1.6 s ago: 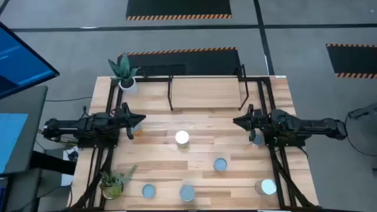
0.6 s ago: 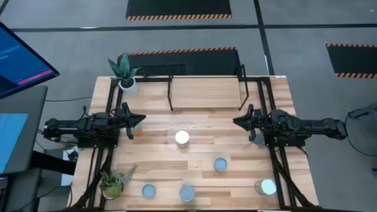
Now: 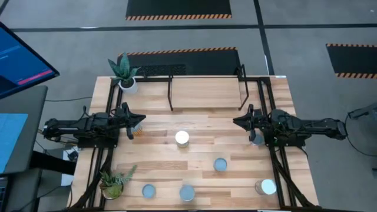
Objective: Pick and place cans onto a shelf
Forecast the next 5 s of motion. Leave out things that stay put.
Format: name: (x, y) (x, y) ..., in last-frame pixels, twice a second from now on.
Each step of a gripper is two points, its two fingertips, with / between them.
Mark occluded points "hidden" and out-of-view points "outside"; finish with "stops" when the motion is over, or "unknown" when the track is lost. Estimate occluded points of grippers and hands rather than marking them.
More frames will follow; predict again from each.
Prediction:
robot's left gripper: (146, 117)/(146, 117) (146, 117)/(146, 117) (146, 116)/(146, 116) (145, 115)/(145, 115) (144, 111)/(144, 111) (140, 106)/(140, 106) (144, 107)/(144, 107) (149, 105)/(149, 105) (158, 105)/(159, 107) (168, 108)/(169, 113) (172, 112)/(173, 118)
robot's right gripper: (233, 122)/(233, 119) (233, 122)/(233, 119) (233, 121)/(233, 119) (234, 119)/(233, 117) (236, 113)/(236, 111) (239, 111)/(238, 109) (241, 108)/(240, 106) stops

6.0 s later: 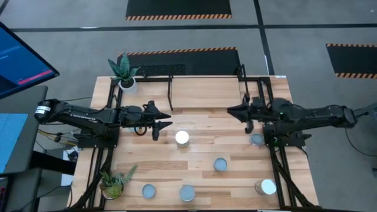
robot's left gripper: (171, 117)/(172, 122) (162, 117)/(163, 123) (158, 116)/(159, 121) (158, 118)/(159, 123) (160, 122)/(160, 127) (150, 117)/(150, 122) (151, 119)/(152, 124) stops
robot's right gripper: (227, 111)/(227, 108) (215, 115)/(216, 112) (209, 117)/(210, 114) (208, 128)/(209, 125) (208, 128)/(208, 126) (208, 128)/(208, 126) (207, 131)/(208, 129) (197, 130)/(198, 128) (185, 129)/(186, 127) (180, 133)/(181, 131) (185, 134)/(186, 132)

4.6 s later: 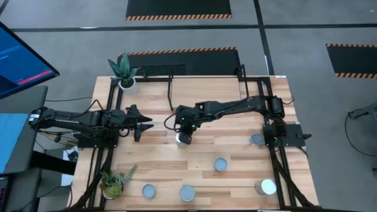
can with yellow-green label: (183, 140) (182, 138) (182, 137) (182, 137) (182, 137) (182, 138) (181, 136) (179, 120) (184, 94) (185, 77) (183, 81)
robot's right gripper: (181, 134)/(182, 131) (184, 134)/(185, 132) (180, 129)/(181, 126) (181, 130)/(181, 125) (180, 130)/(182, 122) (181, 133)/(182, 126) (182, 132)/(183, 132) (182, 111)/(182, 111) (191, 80)/(191, 80) (189, 71)/(189, 71) (186, 74)/(186, 74)

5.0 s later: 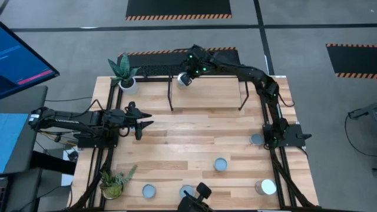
can with yellow-green label: (183, 81) (184, 86) (183, 92) (183, 95) (183, 96) (183, 96) hidden hidden hidden (180, 91) (180, 86)
robot's right gripper: (186, 74)/(186, 74) (188, 79)/(188, 79) (186, 84)/(186, 84) (186, 89)/(187, 89) (184, 83)/(185, 82) (191, 101)/(193, 99) (185, 108)/(187, 106) (187, 99)/(189, 97) (185, 89)/(187, 88) (175, 104)/(176, 102) (176, 95)/(178, 93)

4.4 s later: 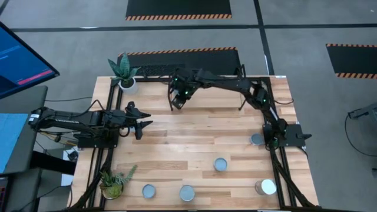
can with yellow-green label: (180, 92) (180, 87) (180, 82) stops
robot's left gripper: (151, 116)/(153, 121) (151, 116)/(153, 121) (151, 116)/(152, 122) (151, 116)/(152, 122) (150, 115)/(152, 121) (150, 115)/(152, 121) (151, 115)/(153, 120) (153, 119)/(155, 123) (153, 139)/(151, 143) (158, 157)/(156, 164) (160, 169)/(158, 176)
robot's right gripper: (176, 103)/(177, 101) (175, 98)/(177, 96) (178, 87)/(180, 86) (179, 87)/(180, 85) (192, 112)/(193, 110) (197, 148)/(197, 144) (207, 163)/(206, 160) (192, 175)/(192, 171) (184, 190)/(184, 187) (189, 188)/(190, 184) (187, 188)/(189, 182)

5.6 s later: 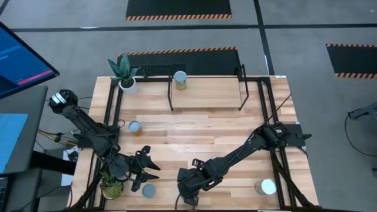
wide can with silver lid: (187, 193) hidden hidden (186, 176) (185, 119) (187, 92) (183, 94) (181, 95) stops
robot's left gripper: (161, 171)/(159, 177) (161, 171)/(159, 177) (161, 170)/(159, 177) (160, 170)/(158, 177) (145, 142)/(144, 150) (151, 120)/(153, 127) (160, 120)/(162, 126) stops
robot's right gripper: (187, 189)/(189, 181) (187, 191)/(188, 184) (187, 189)/(188, 186) (188, 167)/(188, 167) (192, 112)/(192, 112) (190, 86)/(190, 86) (186, 85)/(186, 85) (184, 86)/(184, 86) (184, 87)/(184, 87) stops

